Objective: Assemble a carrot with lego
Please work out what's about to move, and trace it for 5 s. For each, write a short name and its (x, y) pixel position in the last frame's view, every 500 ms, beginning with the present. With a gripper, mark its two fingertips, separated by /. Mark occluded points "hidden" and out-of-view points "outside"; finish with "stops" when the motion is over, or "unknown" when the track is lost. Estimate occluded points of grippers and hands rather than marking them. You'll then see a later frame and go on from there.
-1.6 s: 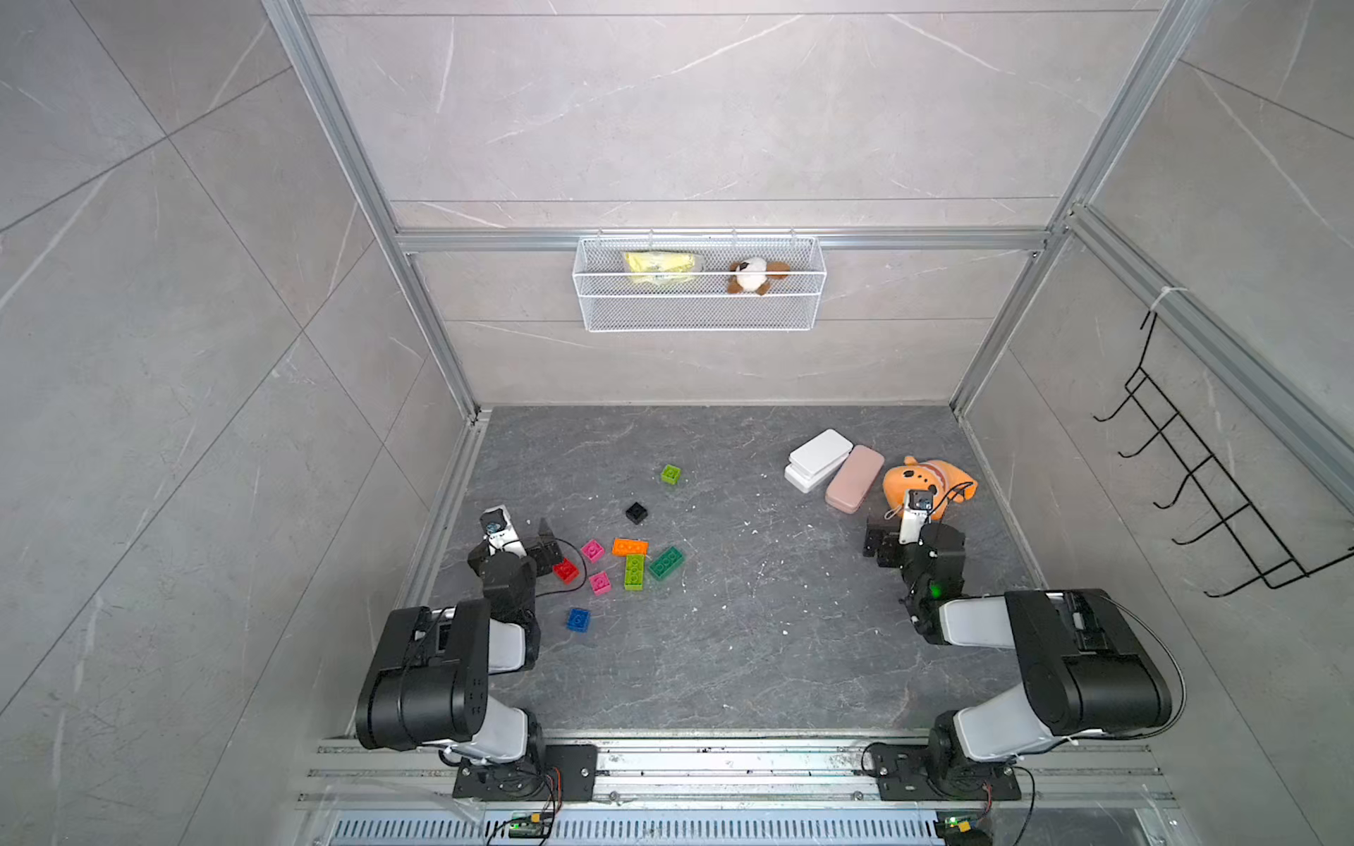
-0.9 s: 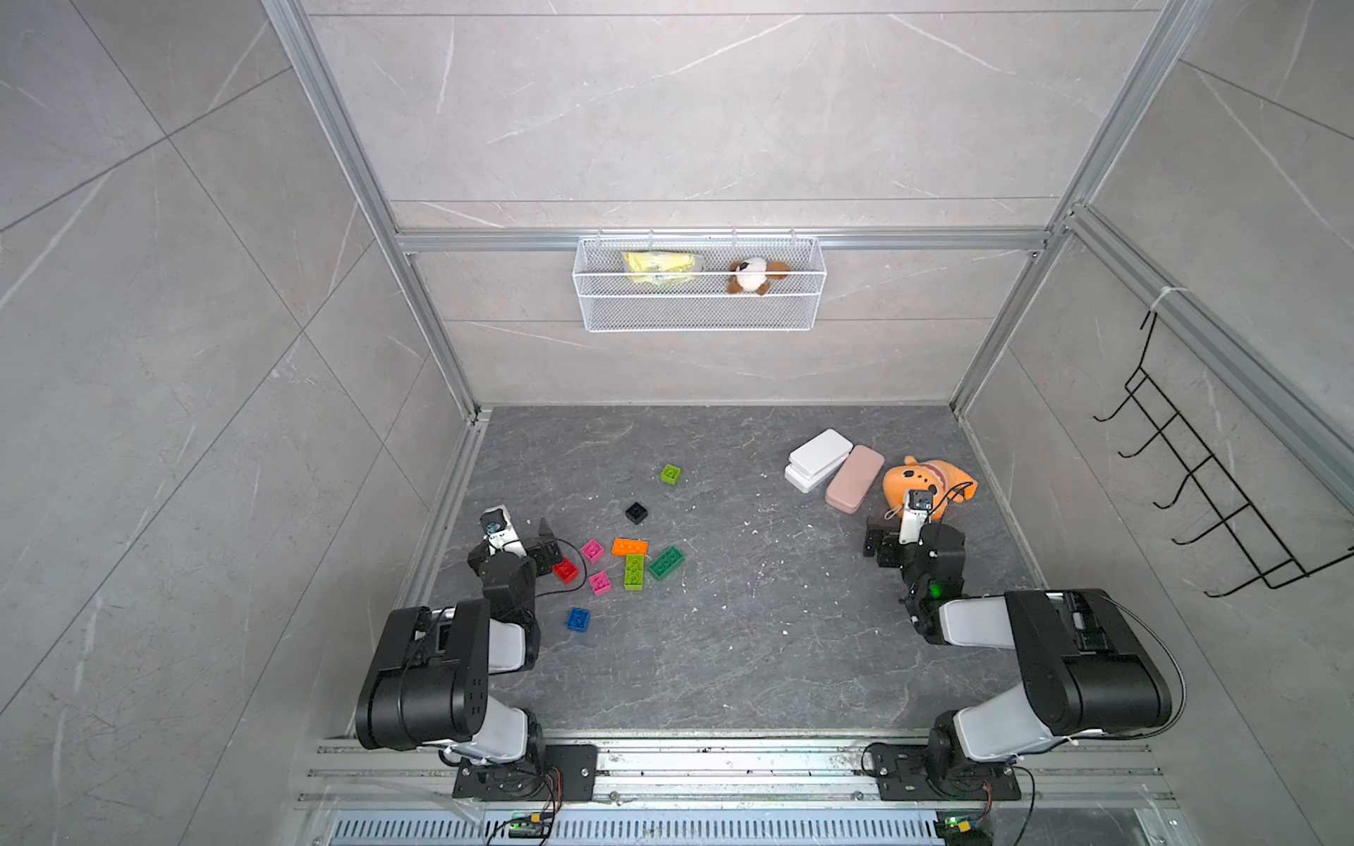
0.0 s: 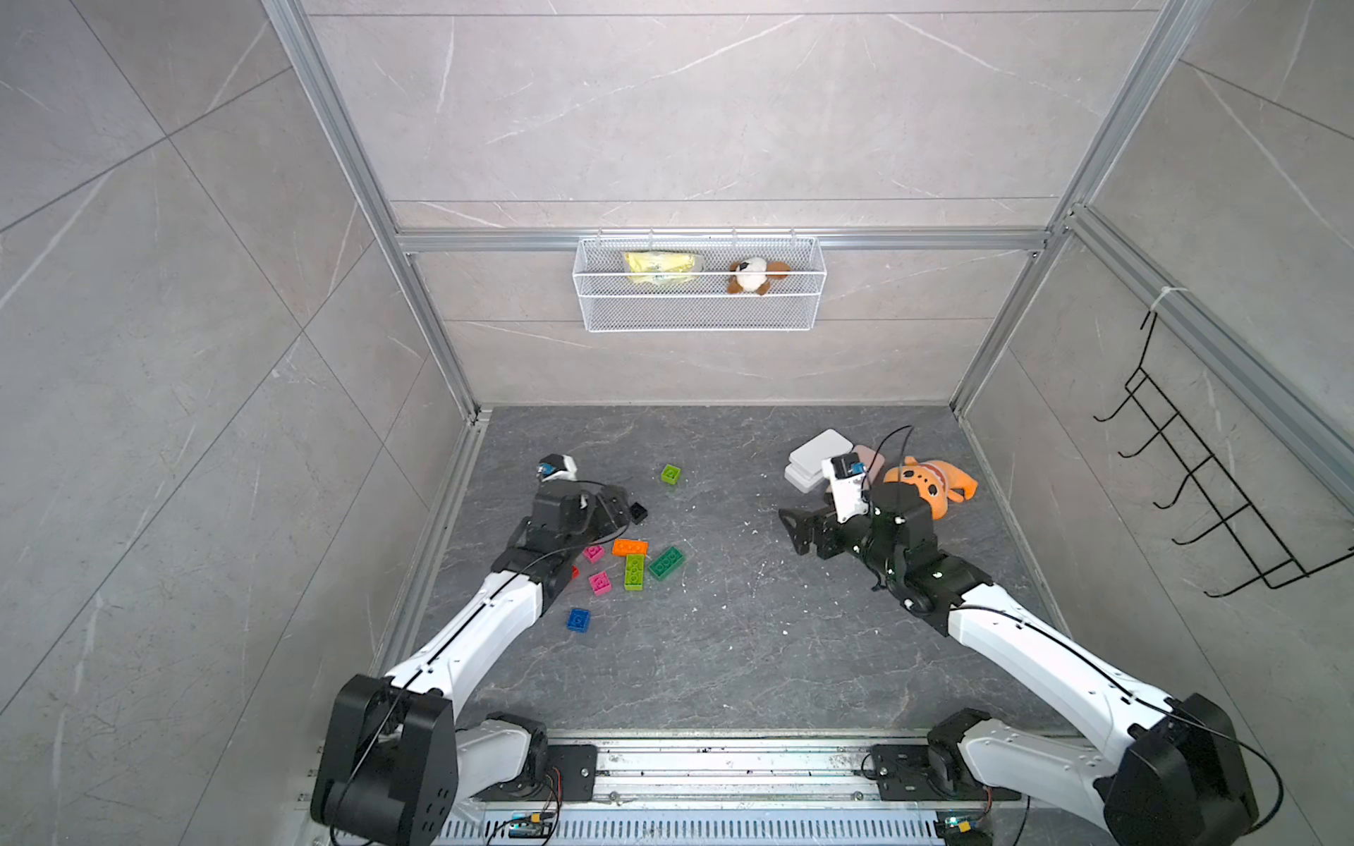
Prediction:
small black brick: (637, 512) (637, 512) (637, 512) (637, 512) hidden hidden (726, 571) stops
robot's left gripper: (584, 509)/(621, 491) (609, 512)/(651, 517) (617, 507)/(645, 524) (630, 510)/(645, 523) (674, 511)/(683, 523) (728, 562)/(731, 577) (727, 559)/(731, 585) (688, 510)/(710, 540) (610, 467)/(646, 464) stops
robot's right gripper: (782, 510)/(827, 495) (762, 538)/(802, 520) (762, 542)/(803, 524) (761, 548)/(801, 531) (798, 529)/(843, 521) (829, 520)/(875, 521) (825, 524)/(870, 525) (798, 510)/(840, 504) (693, 487)/(726, 465) (672, 480)/(696, 452) (664, 487)/(683, 462)

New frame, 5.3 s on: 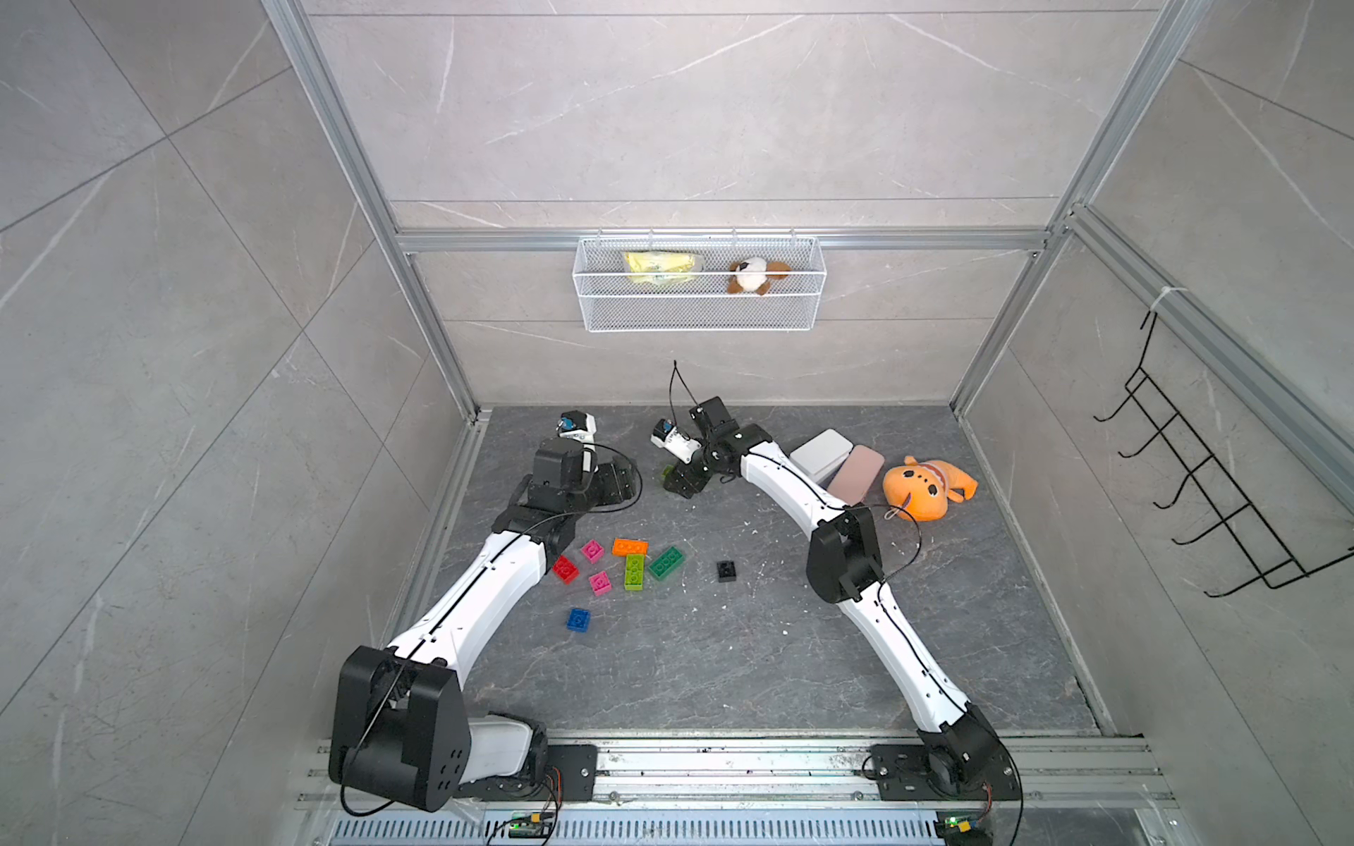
small lime green brick: (671, 474) (671, 474) (669, 474) (676, 488) (740, 524) (753, 541) (762, 557) (767, 566) (753, 560) (734, 556) (724, 558)
robot's left gripper: (598, 469)/(634, 463) (597, 471)/(634, 466) (594, 471)/(631, 465) (593, 473)/(630, 468) (614, 481)/(648, 481) (633, 497)/(667, 504) (632, 499)/(666, 507) (632, 500)/(666, 508) (631, 510)/(667, 522) (632, 550)/(663, 577) (624, 551)/(657, 577)
robot's right gripper: (666, 487)/(683, 463) (665, 484)/(679, 463) (668, 483)/(677, 468) (677, 491)/(684, 479) (745, 528)/(752, 514) (764, 573)/(770, 557) (764, 574)/(772, 550) (762, 579)/(768, 558) (760, 570)/(764, 556) (737, 567)/(738, 551) (728, 566)/(726, 550)

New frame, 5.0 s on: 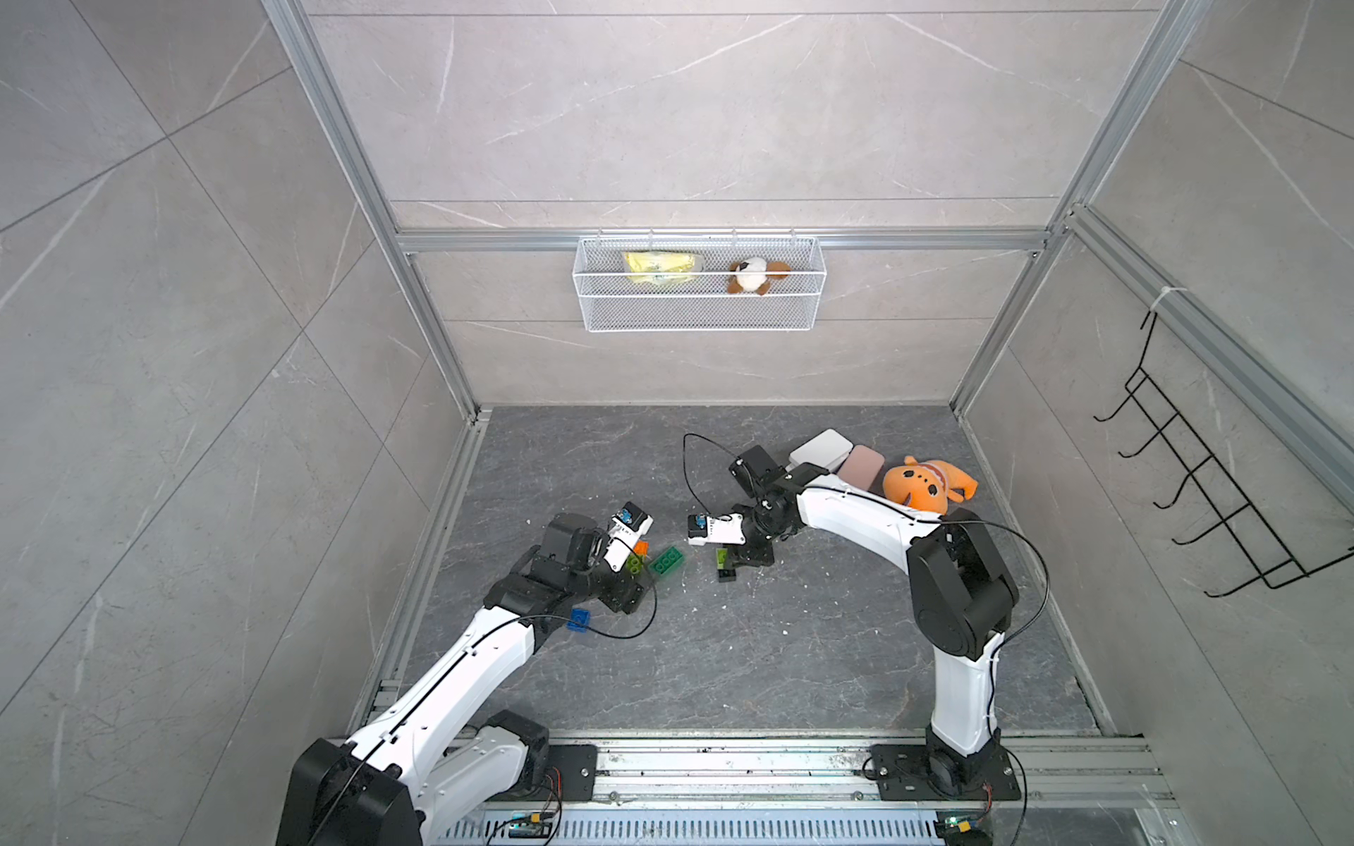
robot's left gripper: (624, 551)/(657, 577) (622, 550)/(656, 575) (622, 550)/(656, 575) (622, 550)/(655, 575) (622, 550)/(655, 575) (622, 550)/(655, 576) (615, 549)/(650, 572) (587, 536)/(630, 554) (582, 534)/(627, 548) (625, 530)/(662, 548) (651, 553)/(674, 572)
robot's right gripper: (728, 566)/(726, 550) (728, 568)/(725, 553) (727, 570)/(725, 555) (727, 571)/(725, 556) (728, 571)/(725, 556) (730, 575)/(727, 560) (730, 576)/(727, 560) (727, 576)/(724, 561) (731, 588)/(733, 558) (751, 556)/(767, 523) (778, 530)/(803, 508)

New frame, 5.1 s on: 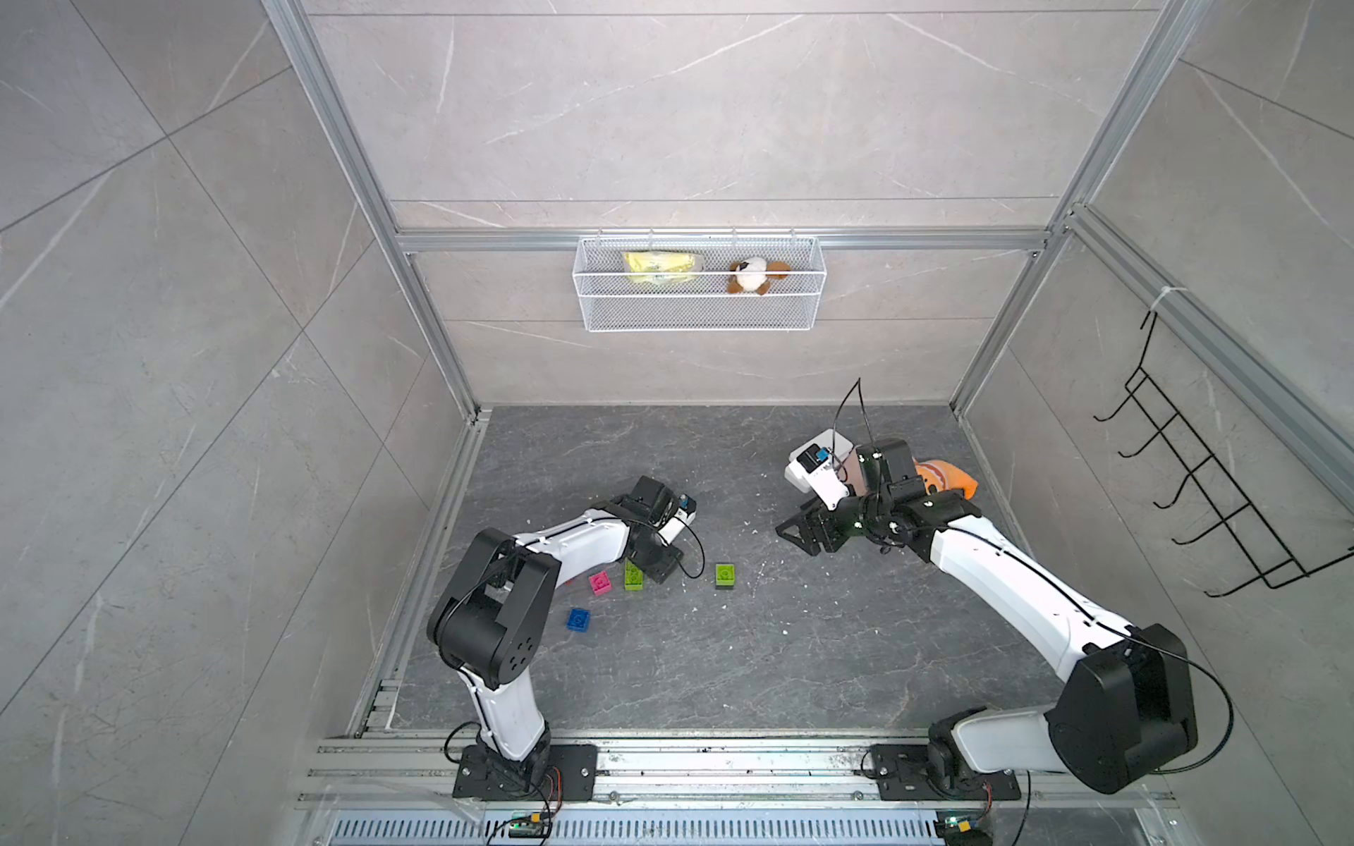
robot's left gripper: (655, 553)/(674, 570) (668, 557)/(678, 568) (724, 552)/(727, 567) (724, 559)/(727, 574) (725, 562)/(727, 577) (726, 565)/(728, 580) (722, 565)/(726, 580) (709, 560)/(716, 579) (667, 528)/(687, 558) (603, 543)/(635, 547) (614, 571)/(648, 566)
robot's right gripper: (778, 531)/(802, 510) (788, 524)/(815, 507) (819, 521)/(849, 517) (817, 524)/(846, 521) (816, 526)/(845, 523) (816, 529)/(845, 526) (817, 531)/(845, 529) (817, 533)/(846, 531) (812, 532)/(838, 528) (777, 545)/(800, 528) (775, 547)/(798, 532)

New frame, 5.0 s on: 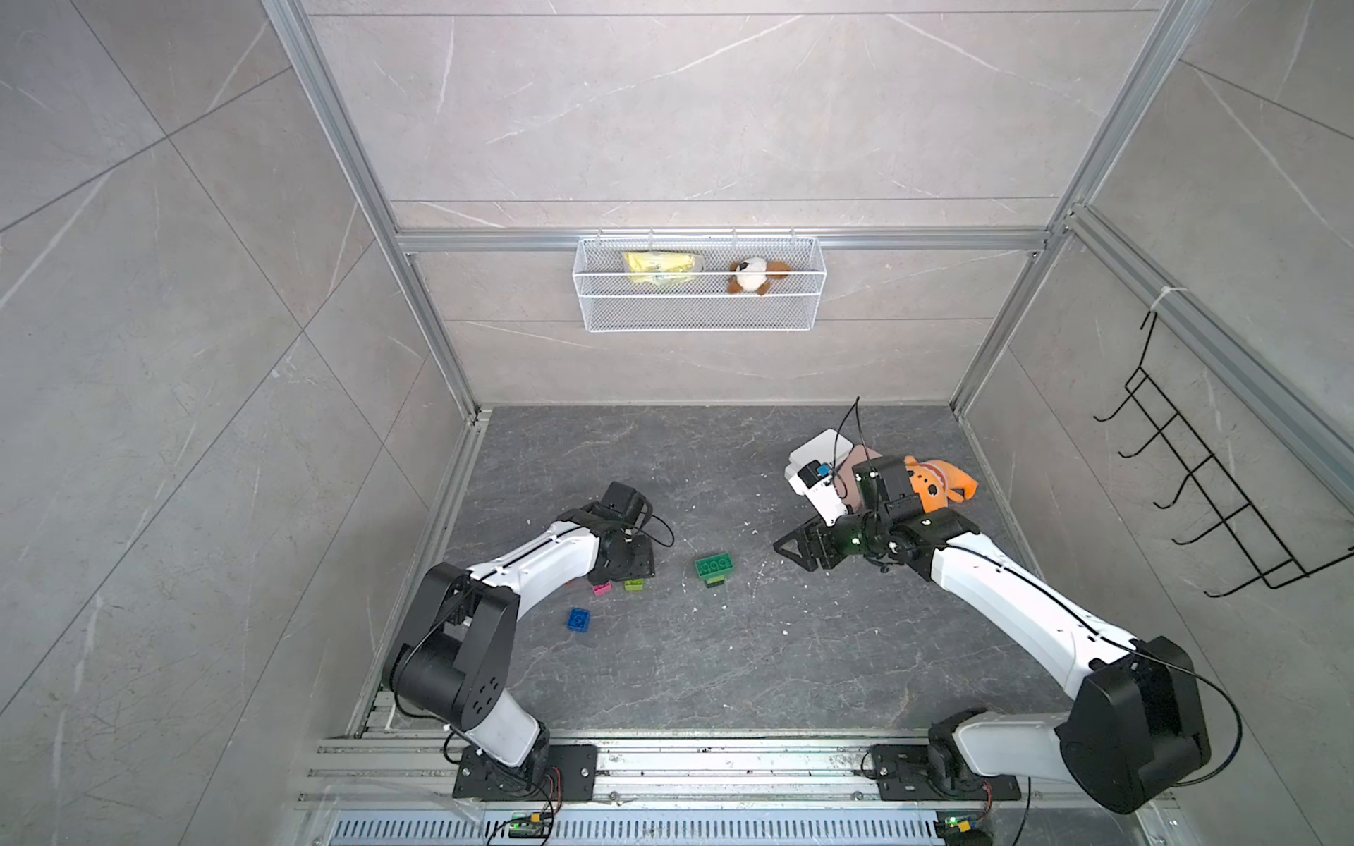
robot's left gripper: (614, 571)/(648, 566) (623, 577)/(643, 574) (626, 571)/(642, 569) (658, 545)/(673, 551) (711, 544)/(721, 558) (715, 552)/(723, 567) stops
robot's right gripper: (775, 547)/(798, 532) (775, 548)/(798, 532) (774, 549)/(798, 534) (778, 555)/(802, 541) (783, 572)/(804, 563) (796, 563)/(817, 559) stops

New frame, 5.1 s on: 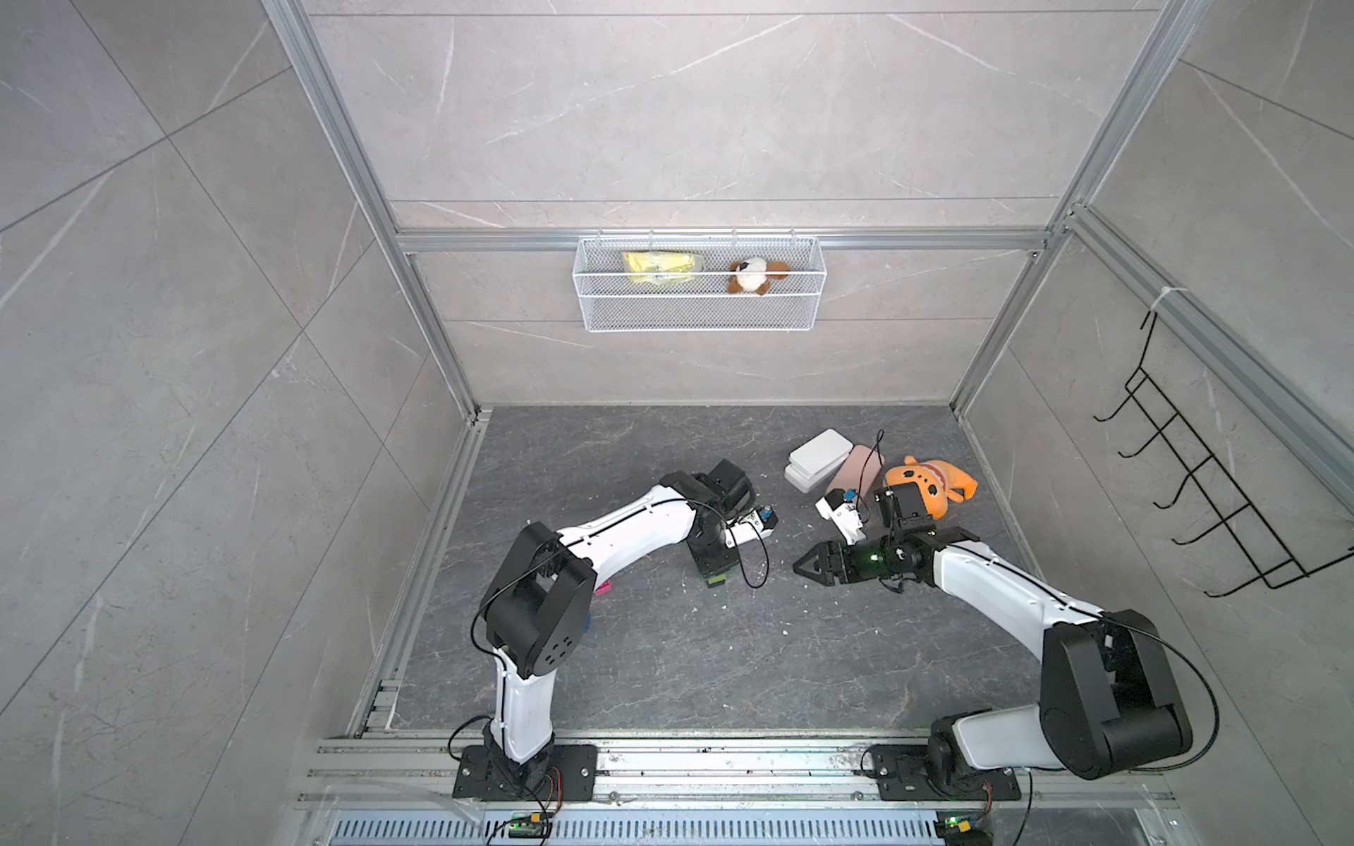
red brick: hidden hidden hidden hidden hidden (563, 567) (563, 568) (562, 570) (561, 571) hidden (688, 516)
robot's left gripper: (716, 556)/(722, 571) (714, 560)/(720, 575) (704, 554)/(710, 568) (696, 550)/(709, 578) (654, 511)/(684, 531) (520, 563)/(561, 543) (537, 572)/(568, 548) (549, 572)/(571, 556) (552, 572)/(566, 562) (617, 509)/(633, 511) (701, 540)/(710, 554)
robot's right gripper: (794, 569)/(815, 566) (794, 569)/(815, 566) (794, 568)/(815, 566) (795, 565)/(815, 563) (779, 573)/(799, 561) (755, 576)/(774, 559) (754, 576)/(773, 559) (753, 576)/(772, 559) (753, 575)/(773, 558) (761, 578)/(781, 562) (790, 560)/(810, 553)

